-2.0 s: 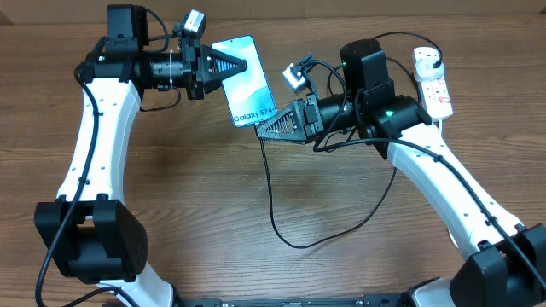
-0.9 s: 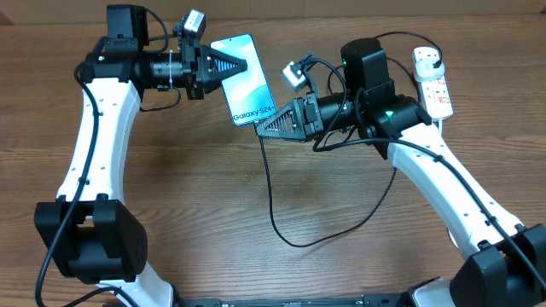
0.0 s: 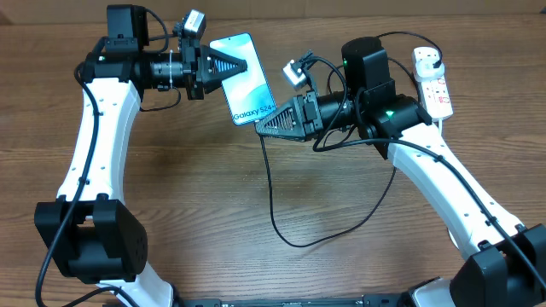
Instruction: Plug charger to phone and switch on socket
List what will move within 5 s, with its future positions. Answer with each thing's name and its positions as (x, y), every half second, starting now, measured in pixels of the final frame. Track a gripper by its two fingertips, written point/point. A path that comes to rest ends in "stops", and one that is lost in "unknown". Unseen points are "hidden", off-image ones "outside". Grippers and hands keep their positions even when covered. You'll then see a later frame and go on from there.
blue-screen Galaxy smartphone: (243, 78) (254, 84) (237, 77) (237, 78) (239, 78) (242, 80) (244, 80) (244, 81) (245, 81) (245, 81) (249, 84)
robot's left gripper: (246, 69)/(246, 69) (257, 73)/(257, 73) (238, 67)/(238, 67) (238, 67)/(238, 67) (238, 67)/(238, 67) (242, 69)/(242, 69) (245, 70)/(245, 70) stops

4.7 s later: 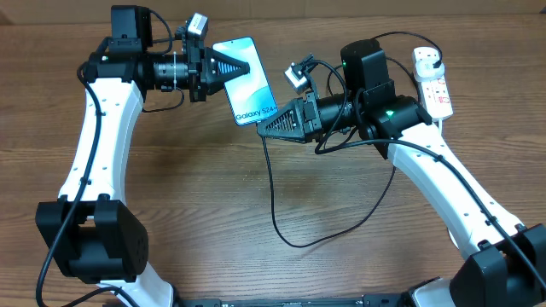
blue-screen Galaxy smartphone: (246, 81) (251, 85) (243, 86) (239, 96) (243, 109) (257, 120) (270, 116) (276, 120) (284, 119) stops
black charging cable: (354, 136) (355, 136) (354, 136) (353, 139) (352, 142) (355, 146) (357, 145) stops
robot's left gripper: (248, 71)/(248, 71) (254, 75)/(254, 75) (245, 74)/(245, 74) (238, 84)/(238, 84) (239, 99)/(239, 99) (258, 114)/(258, 114) (269, 108)/(269, 108) (278, 113)/(278, 113) (283, 110)/(283, 110) stops
robot's right gripper: (261, 130)/(261, 130) (256, 122)/(265, 130) (258, 122)/(277, 135) (269, 119)/(291, 133) (318, 108)/(344, 129) (330, 109)/(359, 130) stops

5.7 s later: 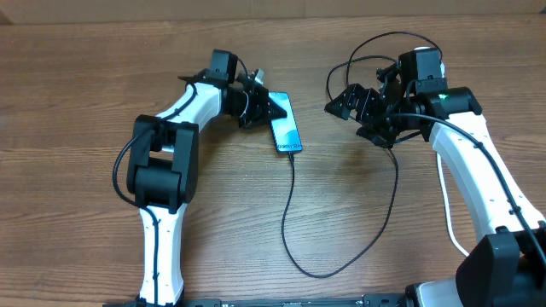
robot's left gripper: (285, 117)/(285, 117) (287, 121)/(287, 121) (285, 122)/(288, 119) (281, 124)/(291, 116) (264, 126)/(279, 115) (250, 128)/(266, 118) (220, 93)/(245, 83) (172, 93)/(219, 79) stops
robot's right gripper: (329, 110)/(358, 130) (329, 110)/(358, 130) (329, 110)/(358, 131) (329, 111)/(358, 131) (329, 113)/(359, 133) (329, 114)/(359, 133) (330, 115)/(361, 134) (331, 116)/(361, 135) (334, 117)/(366, 136) (410, 61)/(447, 84) (458, 50)/(485, 72)

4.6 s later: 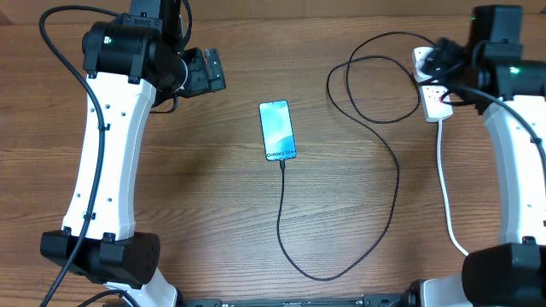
robot's right gripper: (435, 62)/(457, 77) (465, 44)/(499, 71) (455, 67)/(493, 83) (450, 75)/(487, 91) (447, 77)/(484, 92) (445, 82)/(479, 99) (450, 80)/(481, 103) (447, 79)/(476, 102) (445, 81)/(474, 103) stops

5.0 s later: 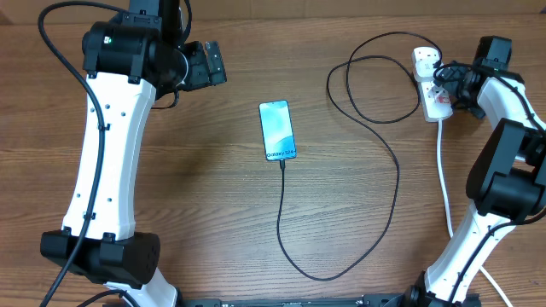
robot's right gripper: (443, 81)/(472, 104) (442, 82)/(471, 104) (441, 83)/(469, 106) (482, 60)/(515, 93) (470, 101)/(505, 139) (452, 154)/(488, 194) (451, 155)/(488, 194) (452, 154)/(488, 193) (437, 154)/(483, 180) (450, 172)/(500, 196) (425, 169)/(467, 187)

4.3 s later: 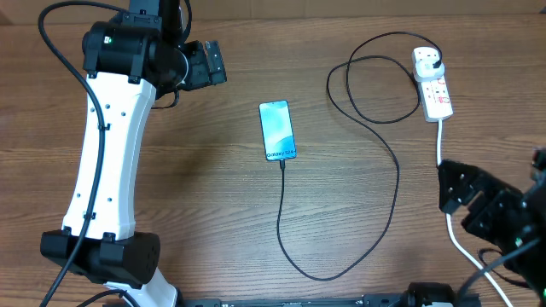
robot's right gripper: (445, 166)/(494, 190) (439, 168)/(485, 189) (413, 176)/(454, 188) (422, 182)/(464, 195) (410, 168)/(452, 176) (401, 173)/(443, 173) (400, 170)/(441, 168) (394, 167)/(435, 165) (392, 168)/(434, 166) (386, 173)/(430, 170) (386, 173)/(432, 169)

